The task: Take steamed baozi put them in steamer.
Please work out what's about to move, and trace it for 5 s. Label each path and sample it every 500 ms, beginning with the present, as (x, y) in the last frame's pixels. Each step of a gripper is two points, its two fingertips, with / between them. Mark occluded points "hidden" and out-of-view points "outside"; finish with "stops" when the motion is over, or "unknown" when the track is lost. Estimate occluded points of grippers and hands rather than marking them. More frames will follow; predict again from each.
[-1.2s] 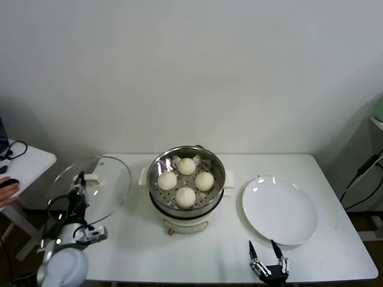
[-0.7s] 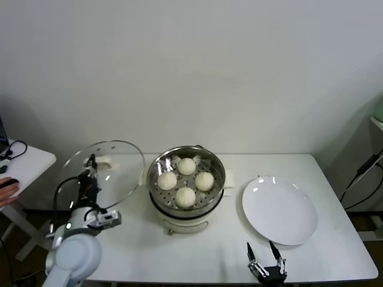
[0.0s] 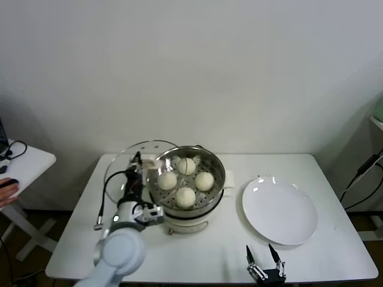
glass lid with white handle: (145, 174) (168, 173) (183, 173) (187, 176) stops
robot's left gripper: (134, 154)/(135, 155) (160, 152)/(161, 153) (176, 153)/(177, 154) (181, 156)/(182, 157) (181, 157)/(181, 159) (181, 158)/(182, 159) (181, 158)/(181, 160) (177, 154)/(179, 166) (173, 155)/(179, 172) (155, 154)/(170, 172) (124, 171)/(149, 181)

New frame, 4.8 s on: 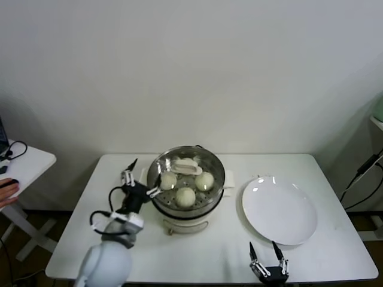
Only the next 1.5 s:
robot's left gripper: (137, 161)/(159, 174) (109, 185)/(134, 189) (97, 206)/(121, 207) (94, 215)/(118, 215)
robot's right gripper: (275, 243)/(252, 242) (281, 243)/(257, 241) stops

